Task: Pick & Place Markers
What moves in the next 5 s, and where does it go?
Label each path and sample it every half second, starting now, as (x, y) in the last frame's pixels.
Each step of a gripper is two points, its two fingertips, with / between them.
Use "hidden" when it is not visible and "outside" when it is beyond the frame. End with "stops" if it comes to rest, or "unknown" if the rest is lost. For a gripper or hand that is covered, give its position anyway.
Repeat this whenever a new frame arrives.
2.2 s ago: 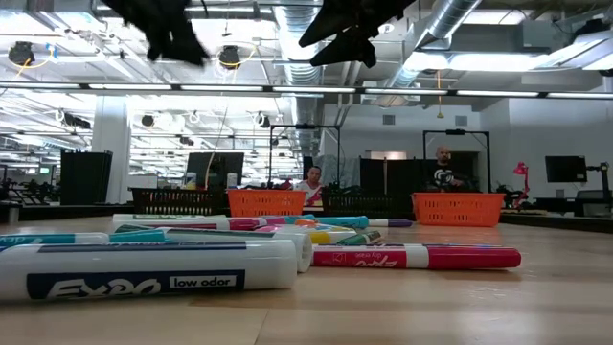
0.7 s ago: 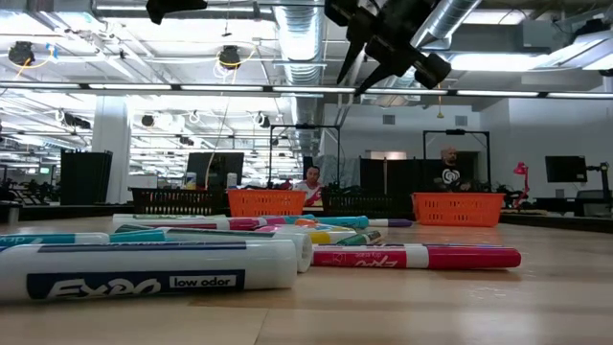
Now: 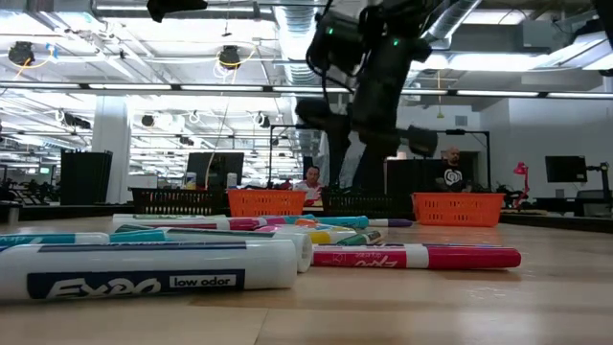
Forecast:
teal marker: (342, 222) (342, 222) (345, 222) (347, 222) (349, 204) (328, 112) (308, 36) (300, 5) (298, 2) hidden hidden
robot's left gripper: (207, 6)/outside (207, 6)/outside (207, 6)/outside (207, 6)/outside (207, 5)/outside (208, 6)/outside (232, 15)/outside outside outside outside outside
robot's right gripper: (332, 188)/(348, 193) (335, 204)/(351, 209) (341, 234)/(358, 238) (351, 237)/(360, 239) (358, 223)/(364, 224) (326, 111)/(330, 115) (307, 9)/(309, 14) outside outside outside outside

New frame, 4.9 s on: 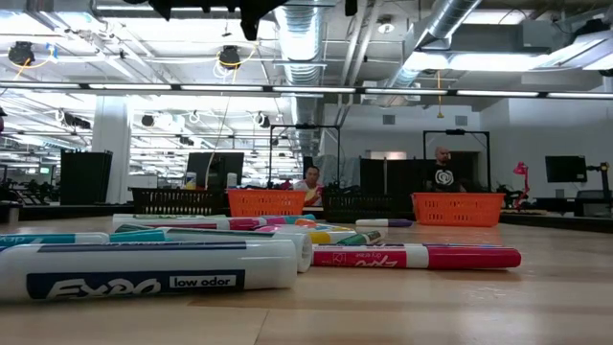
teal marker: hidden hidden hidden hidden (280, 10) (243, 60) (199, 127) (182, 168) (181, 185) (182, 187) (181, 192)
robot's left gripper: outside outside outside outside outside (238, 78)/(240, 75) (193, 146)/(194, 146) (167, 175)/(166, 176) (167, 196)/(166, 197) (168, 197)/(167, 197) (161, 204)/(160, 205)
robot's right gripper: outside outside outside outside outside outside/(317, 18) stops

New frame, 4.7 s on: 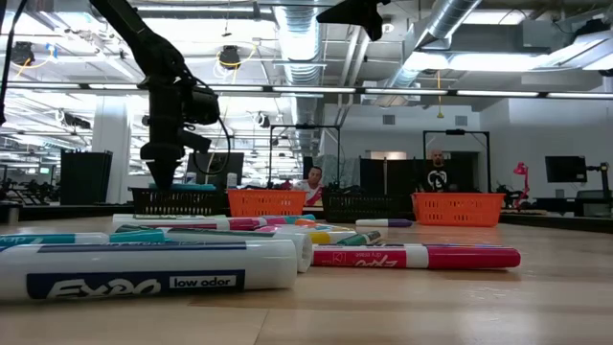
teal marker: (182, 187) (181, 196) (179, 205) stops
robot's left gripper: (168, 196)/(166, 197) (161, 206)/(160, 207) (165, 205)/(163, 207) (176, 142)/(178, 145) (203, 56)/(203, 45) (219, 50)/(215, 34) (209, 44)/(204, 30) (175, 18)/(166, 2) (165, 14)/outside stops
robot's right gripper: outside/(317, 19) outside/(317, 18) outside/(316, 18) outside/(317, 19) outside/(316, 18) outside/(317, 21) (269, 37)/(281, 62) (275, 119)/(297, 133) (274, 158)/(297, 168) (278, 174)/(302, 182) (281, 215)/(305, 221)

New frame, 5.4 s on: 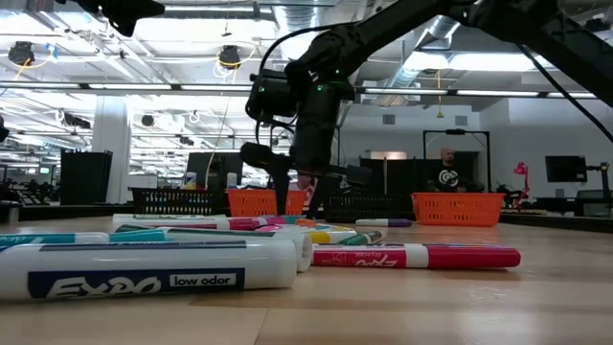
teal marker: (292, 220) (283, 173) (273, 126) (262, 79) (250, 31) (244, 2) (245, 1) (236, 21) (215, 69) (193, 118) (180, 150)
robot's left gripper: (165, 12)/outside (165, 12)/outside (165, 12)/outside (173, 15)/outside outside (242, 4)/outside (254, 3)/outside outside (232, 72)/(232, 67) (180, 128)/(180, 126) (167, 166)/(167, 166)
robot's right gripper: (285, 231)/(307, 235) (293, 233)/(299, 234) (276, 174)/(281, 176) (252, 11)/(255, 16) outside outside outside outside (263, 1)/(273, 26) (287, 23)/(295, 46) (286, 25)/(294, 41)

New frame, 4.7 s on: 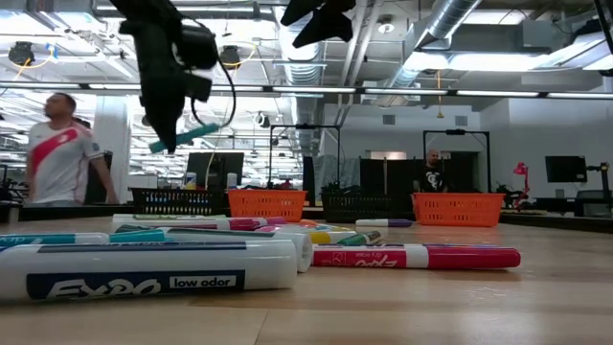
teal marker: (184, 138) (177, 158) (178, 175) (183, 185) (180, 189) (180, 197) (180, 206) stops
robot's left gripper: (172, 151)/(172, 150) (163, 171)/(163, 171) (161, 190)/(160, 190) (164, 196)/(164, 196) (164, 197)/(163, 197) (168, 173)/(167, 173) (198, 50)/(198, 39) (203, 14)/outside (180, 66)/(175, 46) (181, 152)/(178, 139) (169, 183)/(165, 171)
robot's right gripper: (285, 26)/(295, 46) (295, 18)/(303, 33) (327, 7)/(332, 28) (330, 2)/(334, 26) (329, 2)/(334, 26) outside/(333, 24) outside/(333, 24) outside/(332, 21) outside/(332, 20) (330, 3)/(335, 28) (331, 4)/(335, 28)

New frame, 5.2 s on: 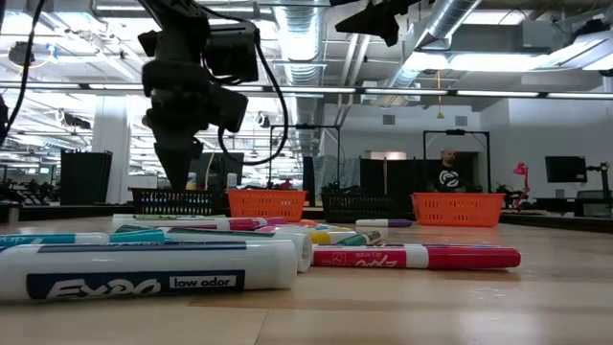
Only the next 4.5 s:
white marker with light green cap: (170, 220) (170, 220) (170, 220) (164, 213) (197, 112) (224, 66) (247, 91) (259, 126) (264, 150) (269, 174)
robot's left gripper: (178, 191)/(177, 181) (179, 216)/(180, 211) (177, 231)/(178, 229) (174, 229)/(175, 228) (207, 121)/(208, 117) (227, 64)/(227, 59) (257, 95)/(258, 92) (272, 128)/(273, 127) (271, 170)/(271, 170) (280, 176)/(280, 176)

